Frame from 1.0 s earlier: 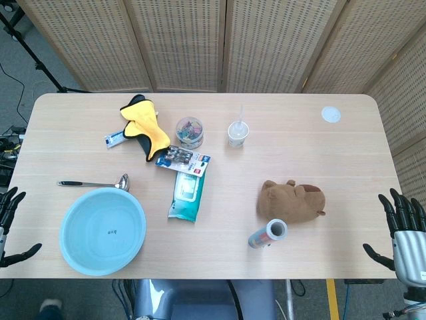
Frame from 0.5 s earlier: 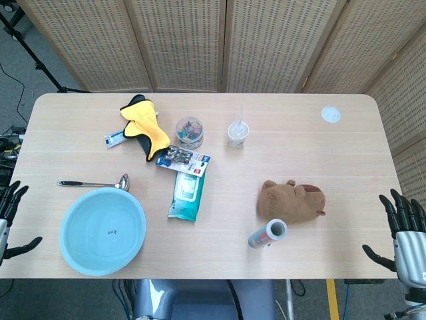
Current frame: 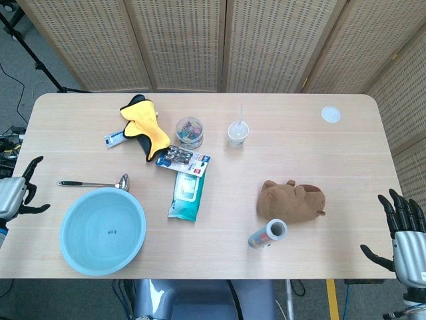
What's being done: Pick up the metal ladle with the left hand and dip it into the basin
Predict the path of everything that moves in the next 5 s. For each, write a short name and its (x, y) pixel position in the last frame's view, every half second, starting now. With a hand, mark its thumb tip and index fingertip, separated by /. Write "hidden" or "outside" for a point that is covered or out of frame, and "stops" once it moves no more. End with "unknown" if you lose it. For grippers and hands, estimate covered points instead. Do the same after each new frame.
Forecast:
metal ladle: (95, 183) (95, 183) (95, 183) (95, 183) (95, 183) (95, 183) (95, 184) (93, 181) (85, 175) (73, 172) (91, 206)
left robot hand: (50, 205)/(43, 157) (55, 190)/(57, 167) (65, 188)/(68, 172) (67, 185)/(69, 175) (73, 186)/(75, 176) (78, 186)/(80, 179) (82, 186)/(83, 182) (78, 181)/(79, 178) (66, 172)/(67, 169) (51, 165)/(52, 161) (66, 193)/(70, 187)
right robot hand: (361, 245)/(379, 195) (357, 247)/(372, 197) (355, 248)/(369, 198) (353, 249)/(366, 199) (353, 249)/(365, 199) (352, 249)/(365, 199) (353, 249)/(366, 199) (354, 250)/(366, 199) (353, 250)/(366, 200) (352, 251)/(367, 200) (356, 250)/(372, 198)

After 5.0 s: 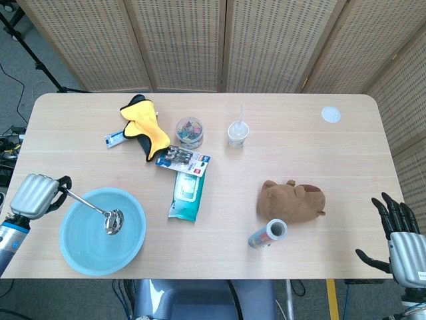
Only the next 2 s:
metal ladle: (91, 206) (101, 219) (106, 226) (109, 221) (105, 210)
left robot hand: (66, 193)/(70, 187) (82, 202)/(86, 197) (91, 206)/(98, 198) (94, 201)/(101, 193) (87, 194)/(92, 187)

